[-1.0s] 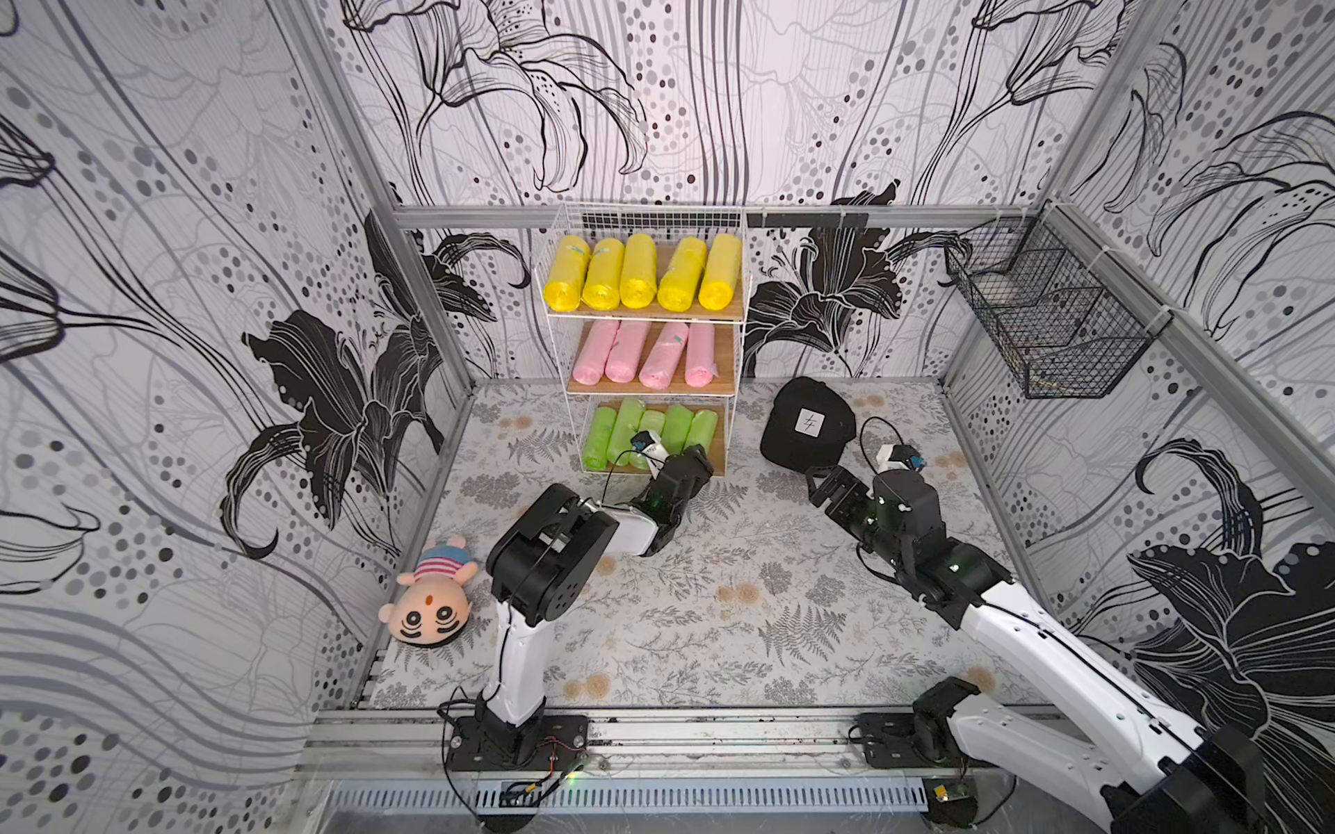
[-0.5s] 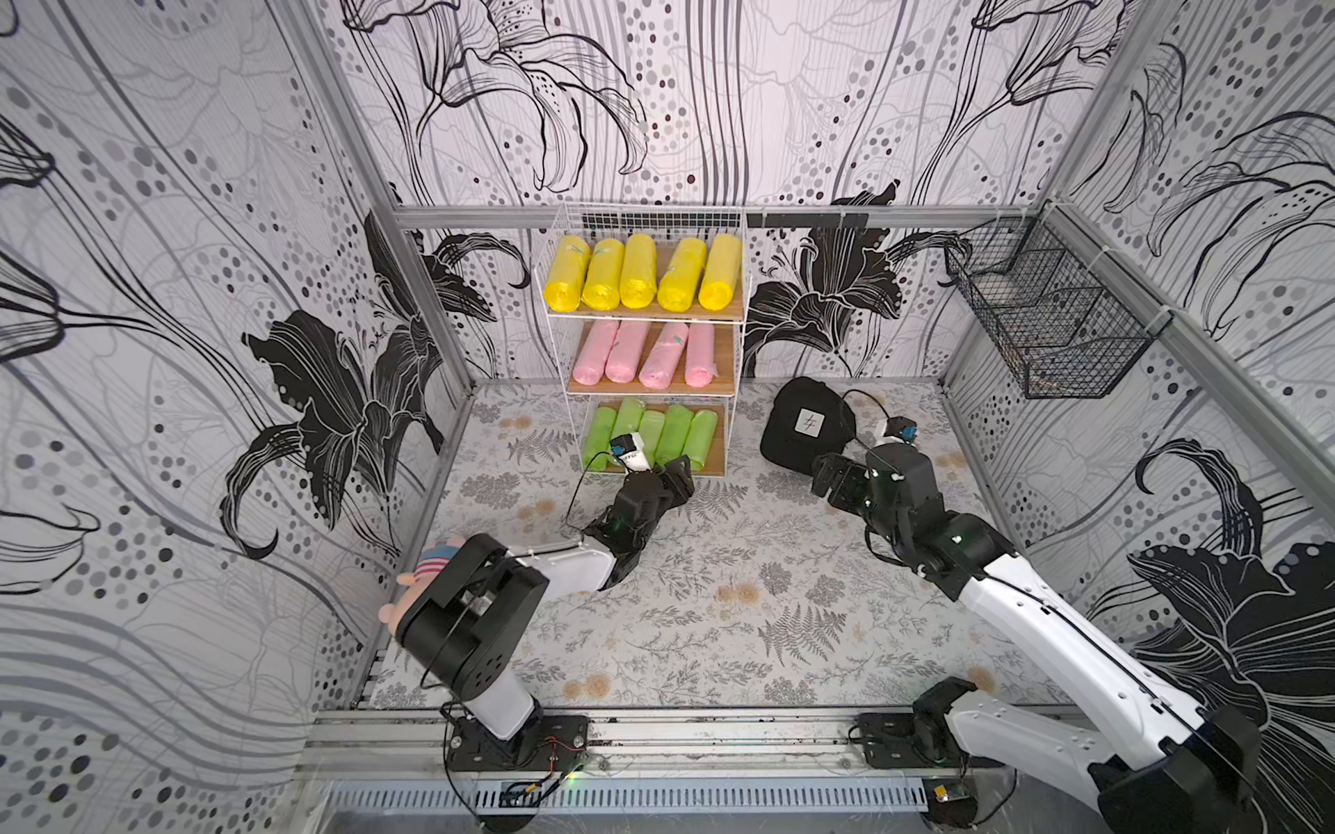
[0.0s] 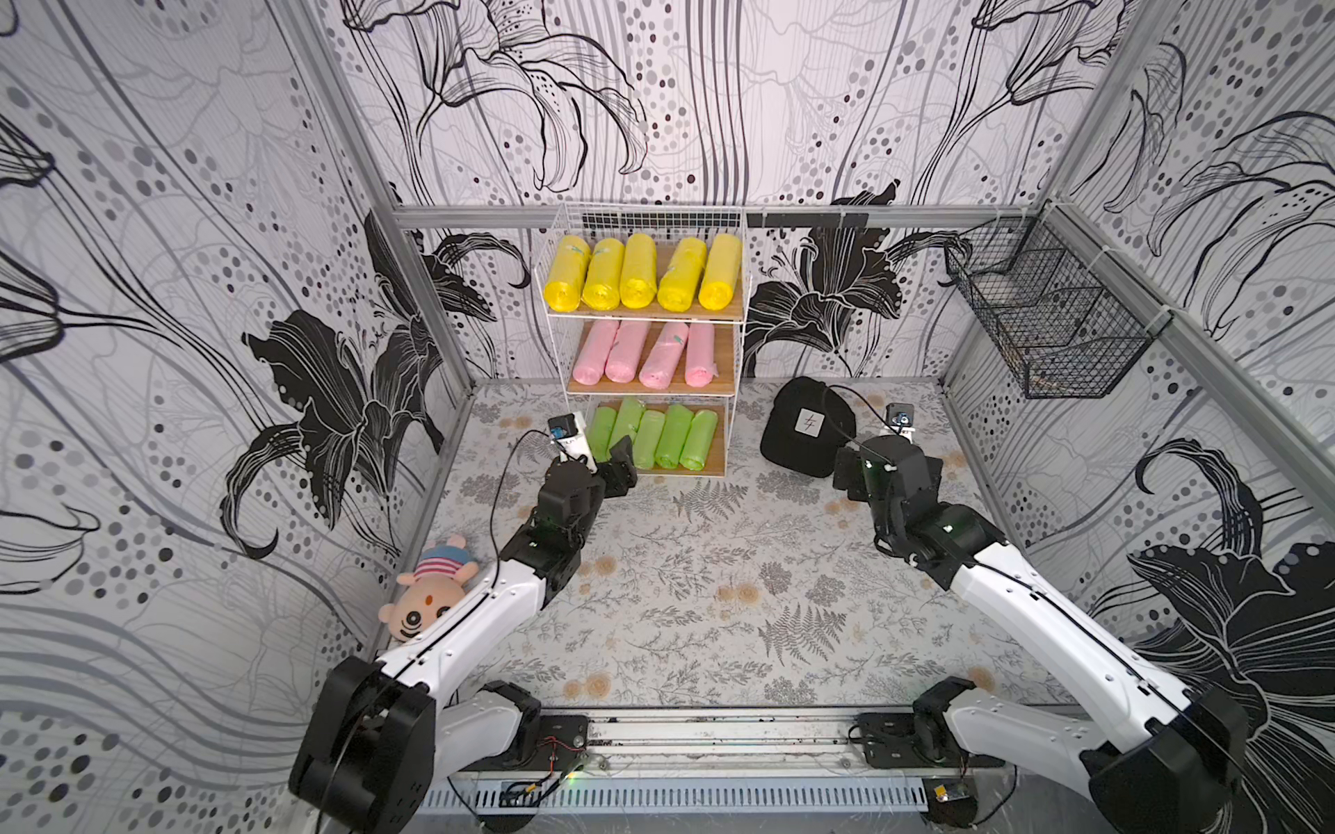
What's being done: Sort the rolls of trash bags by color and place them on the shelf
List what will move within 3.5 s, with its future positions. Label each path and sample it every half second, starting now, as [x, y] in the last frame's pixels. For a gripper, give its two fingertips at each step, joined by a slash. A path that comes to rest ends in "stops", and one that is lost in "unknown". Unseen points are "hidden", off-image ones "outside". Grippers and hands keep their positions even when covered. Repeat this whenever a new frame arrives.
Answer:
left gripper: [584, 436]/[628, 436] [509, 456]/[554, 453] [480, 470]/[528, 466] [494, 481]/[544, 478] [503, 485]/[553, 483] stops
right gripper: [845, 448]/[891, 442] [856, 470]/[905, 466] [858, 483]/[907, 481] stops

